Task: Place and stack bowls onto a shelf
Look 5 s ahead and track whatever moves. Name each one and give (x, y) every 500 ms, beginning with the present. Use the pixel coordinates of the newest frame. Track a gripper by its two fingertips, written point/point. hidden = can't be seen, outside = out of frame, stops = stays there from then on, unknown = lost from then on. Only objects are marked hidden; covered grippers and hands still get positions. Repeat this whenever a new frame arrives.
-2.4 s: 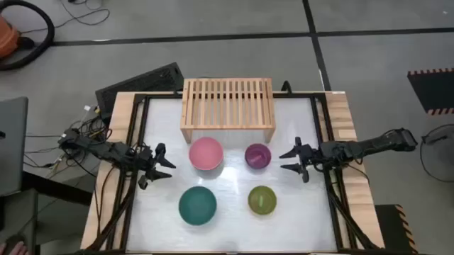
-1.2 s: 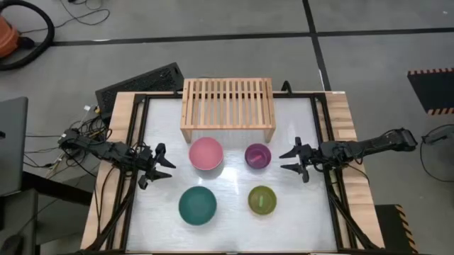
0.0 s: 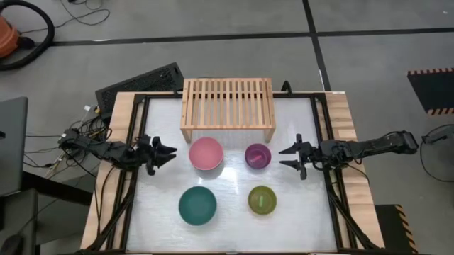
robot's left gripper: (177, 150)/(176, 155) (172, 136)/(173, 138) (167, 129)/(165, 127) (151, 113)/(146, 112) (144, 104)/(140, 105) (179, 144)/(182, 153) (183, 151)/(187, 162) (170, 135)/(172, 144) (164, 132)/(165, 141) stops
robot's right gripper: (279, 162)/(279, 153) (279, 159)/(279, 153) (301, 131)/(296, 126) (316, 121)/(310, 116) (296, 120)/(297, 114) (286, 129)/(291, 121) (250, 143)/(252, 130) (217, 165)/(214, 152) (204, 175)/(201, 163) (207, 174)/(205, 163) (206, 171)/(206, 168)

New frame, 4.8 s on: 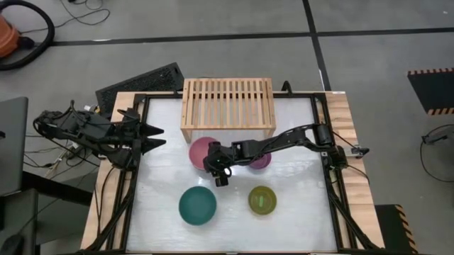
pink bowl: (206, 154) (205, 153) (206, 153) (203, 155) (199, 157) (206, 133) (212, 110) (212, 104) (209, 103) (207, 106) (207, 107)
robot's right gripper: (206, 171)/(205, 165) (206, 171)/(205, 169) (205, 173)/(204, 165) (205, 169)/(205, 168) (200, 172)/(200, 171) (198, 165)/(198, 165) (208, 120)/(208, 119) (204, 120)/(204, 119) (203, 118)/(203, 117) (201, 121)/(201, 121) (201, 125)/(202, 120)

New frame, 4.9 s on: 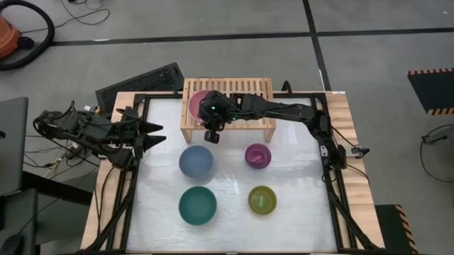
blue bowl: (196, 162) (196, 162) (196, 162) (196, 162) (198, 160) (200, 155) (189, 146) (202, 90) (206, 99) stops
robot's left gripper: (163, 128)/(166, 137) (163, 128)/(166, 137) (163, 128)/(166, 137) (163, 128)/(166, 138) (162, 128)/(165, 138) (162, 127)/(165, 137) (160, 125)/(163, 135) (150, 110)/(152, 119) (149, 108)/(152, 117) stops
robot's right gripper: (202, 125)/(202, 120) (200, 118)/(203, 108) (199, 160)/(195, 149) (204, 180)/(198, 172) (209, 177)/(203, 170) (209, 173)/(208, 172) (198, 167)/(198, 166) (202, 110)/(202, 110) (206, 116)/(206, 116) (205, 118)/(205, 111) (208, 105)/(209, 97)

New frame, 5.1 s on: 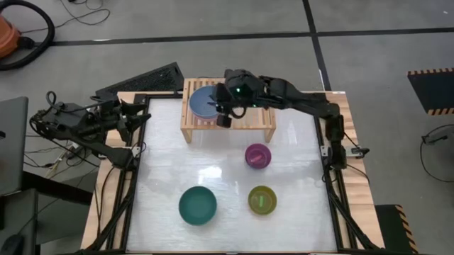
robot's right gripper: (209, 103)/(210, 97) (281, 95)/(282, 92) (252, 110)/(252, 109) (223, 102)/(223, 102) (218, 109)/(218, 108) (222, 113)/(222, 112) (235, 176)/(234, 167) (219, 206)/(214, 197) (211, 219)/(204, 212) (217, 218)/(211, 212) (215, 213)/(212, 208)

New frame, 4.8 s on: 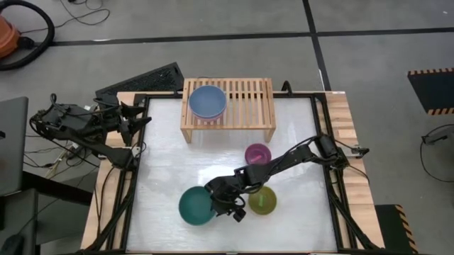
teal bowl: (197, 205) (201, 198) (199, 191) (201, 173) (190, 152) (192, 110) (207, 91) (208, 96) stops
robot's right gripper: (216, 215)/(211, 210) (216, 211)/(213, 209) (211, 209)/(211, 208) (209, 189)/(208, 188) (200, 177)/(199, 176) (197, 120)/(197, 119) (206, 107)/(206, 106) (208, 111)/(208, 110) (207, 110)/(207, 108) (208, 107)/(208, 103) (204, 105)/(204, 99)

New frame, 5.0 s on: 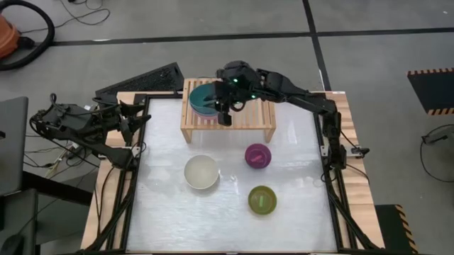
robot's right gripper: (204, 105)/(204, 99) (205, 103)/(205, 103) (206, 103)/(206, 103) (215, 82)/(215, 82) (215, 89)/(215, 89) (215, 87)/(215, 87) (216, 87)/(216, 86) (215, 162)/(213, 154) (215, 189)/(211, 180) (214, 184)/(210, 176) (217, 181)/(216, 178)

